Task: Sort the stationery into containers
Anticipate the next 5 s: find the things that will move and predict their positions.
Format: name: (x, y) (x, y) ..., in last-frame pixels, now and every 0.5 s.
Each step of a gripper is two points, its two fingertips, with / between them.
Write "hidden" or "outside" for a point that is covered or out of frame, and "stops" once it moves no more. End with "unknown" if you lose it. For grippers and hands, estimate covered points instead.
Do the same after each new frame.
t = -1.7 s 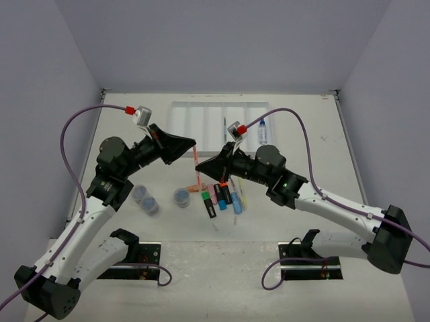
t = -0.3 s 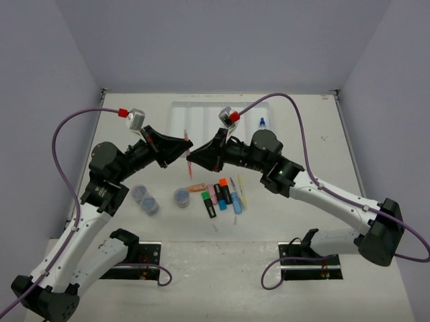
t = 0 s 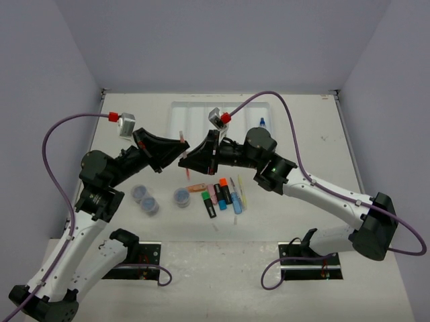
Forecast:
orange pen: (185, 156) (185, 157) (186, 158) (185, 157) (179, 152) (166, 152) (181, 151) (187, 140) (213, 143) (227, 140) (231, 142)
clear pen cap: (181, 135) (181, 136) (181, 137) hidden hidden hidden (167, 134) (174, 120) (205, 124) (220, 119) (225, 121)
robot's left gripper: (188, 144)/(188, 144) (184, 137)/(191, 145) (180, 128)/(188, 136) (186, 133)/(187, 133) (179, 124)/(180, 125) (174, 126)/(175, 126) (168, 126)/(169, 127) (166, 129)/(177, 133) (143, 127)/(168, 129) (141, 158)/(166, 156) (138, 156)/(163, 154)
robot's right gripper: (179, 162)/(180, 160) (180, 163)/(180, 162) (181, 166)/(181, 165) (181, 165)/(182, 165) (174, 154)/(175, 153) (163, 153)/(163, 153) (178, 151)/(178, 151) (182, 142)/(183, 141) (206, 147)/(207, 147) (224, 141)/(225, 140) (229, 141)/(230, 141)

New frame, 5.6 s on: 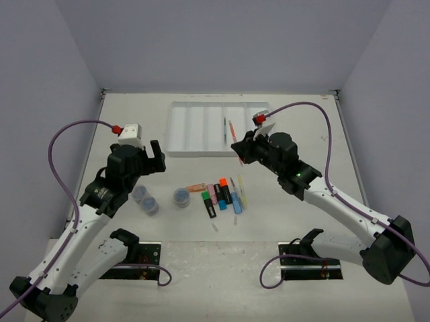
yellow pen: (243, 192) (243, 192) (243, 192) (243, 192) (243, 192) (243, 192) (243, 192) (243, 192) (243, 192) (248, 185) (266, 164)
robot's left gripper: (138, 157)/(163, 155) (136, 157)/(161, 154) (131, 156)/(157, 153) (131, 156)/(156, 152) (132, 156)/(158, 152) (133, 156)/(158, 152) (132, 156)/(158, 152) (132, 155)/(158, 152) (133, 155)/(158, 152) (133, 155)/(158, 152) (146, 154)/(171, 150)
robot's right gripper: (233, 144)/(234, 144) (234, 144)/(235, 144) (235, 143)/(236, 143) (239, 139)/(240, 139) (227, 125)/(228, 125) (231, 131)/(236, 131) (239, 137)/(246, 137) (240, 173)/(244, 172) (240, 183)/(244, 183) (242, 190)/(245, 189) (254, 173)/(255, 173)

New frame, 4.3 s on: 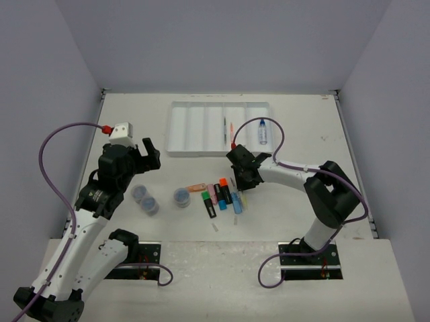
yellow pen: (243, 192) (260, 171) (273, 158) (275, 162) (276, 165) (274, 166) (273, 166) (272, 166) (268, 166) (257, 166) (217, 190)
clear pen cap: (215, 227) (215, 227) (215, 227) hidden hidden hidden hidden hidden hidden hidden (193, 145)
robot's left gripper: (133, 155)/(158, 152) (136, 155)/(161, 152) (186, 183)/(211, 183) (202, 217)/(218, 213) (206, 229)/(217, 226) (210, 227)/(216, 226) (212, 225)/(217, 224) (210, 221)/(216, 220) (212, 220)/(212, 219) (211, 181)/(212, 181) (192, 142)/(193, 142)
robot's right gripper: (241, 189)/(244, 188) (245, 188)/(246, 188) (277, 160)/(278, 160) (277, 163)/(277, 163) (277, 162)/(277, 163) (274, 164)/(275, 164) (273, 164)/(274, 164) (272, 164)/(273, 164) (272, 164)/(273, 164) (260, 165)/(260, 165) (213, 191)/(213, 190)

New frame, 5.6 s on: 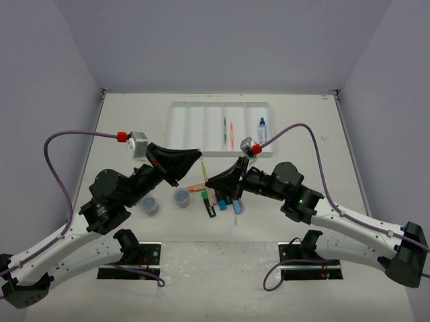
yellow pen: (208, 183) (208, 182) (208, 181) (210, 178) (207, 169) (204, 158) (200, 160) (202, 164) stops
clear pen cap: (200, 152) (201, 152) (202, 152) (205, 154) (201, 145) (200, 136) (197, 139) (200, 143) (201, 143) (200, 143) hidden
robot's left gripper: (200, 151)/(200, 151) (200, 151)/(201, 151) (202, 150)/(202, 151) (205, 152)/(205, 153) (202, 146)/(202, 146) (208, 150)/(209, 151) (205, 153)/(205, 154) (205, 157)/(206, 157) (203, 152)/(208, 162) (196, 137)/(210, 157) (197, 134)/(205, 143)
robot's right gripper: (206, 182)/(206, 181) (207, 183)/(207, 182) (207, 180)/(207, 180) (208, 176)/(209, 175) (206, 165)/(206, 164) (204, 158)/(204, 157) (197, 162)/(198, 159) (190, 172)/(191, 166) (187, 174)/(187, 172) (189, 175)/(189, 173) (189, 177)/(189, 175)

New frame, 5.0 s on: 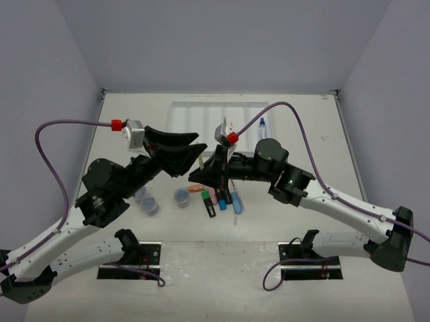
yellow pen: (202, 167) (203, 166) (202, 157) (201, 154) (204, 160) (211, 153) (230, 119) (239, 131) (244, 133) stops
clear pen cap: hidden hidden hidden hidden hidden (202, 141) hidden hidden hidden (243, 122) (243, 122)
robot's left gripper: (198, 134)/(205, 143) (205, 140)/(206, 140) (197, 132)/(197, 133) (189, 130)/(189, 131) (207, 135)/(208, 135) (177, 124)/(203, 132) (160, 151)/(187, 156) (159, 158)/(186, 165) (153, 161)/(181, 166) (152, 164)/(180, 169) (157, 167)/(185, 173)
robot's right gripper: (189, 177)/(189, 175) (190, 176)/(190, 174) (188, 162)/(189, 160) (185, 153)/(185, 151) (189, 162)/(189, 161) (195, 157)/(196, 156) (226, 113)/(228, 113) (230, 128)/(240, 128) (234, 152)/(240, 150) (235, 180)/(239, 179) (235, 188)/(239, 187)

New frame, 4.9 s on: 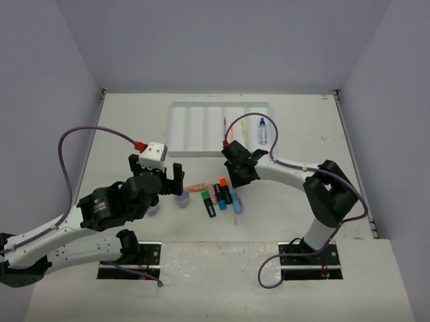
thin blue-gray pen: (237, 194) (239, 194) (267, 172) (277, 168) (276, 171) (275, 171) (274, 172) (272, 172) (245, 182) (222, 191) (221, 191)
clear pen cap: (235, 221) (235, 221) (235, 221) hidden hidden hidden hidden hidden hidden (220, 162) (219, 162)
robot's left gripper: (156, 166)/(183, 172) (159, 168)/(186, 175) (193, 185)/(218, 193) (232, 213)/(242, 215) (235, 216)/(242, 217) (233, 217)/(238, 218) (234, 217)/(236, 218) (234, 217)/(234, 217) (215, 147)/(215, 148) (219, 160)/(219, 160) (219, 161)/(219, 161)
robot's right gripper: (234, 186)/(238, 185) (237, 189)/(239, 189) (268, 159)/(269, 160) (277, 168)/(278, 168) (277, 167)/(278, 167) (276, 167)/(277, 167) (275, 168)/(276, 168) (273, 168)/(274, 168) (240, 177)/(240, 177) (220, 186)/(220, 186) (220, 187)/(220, 186)

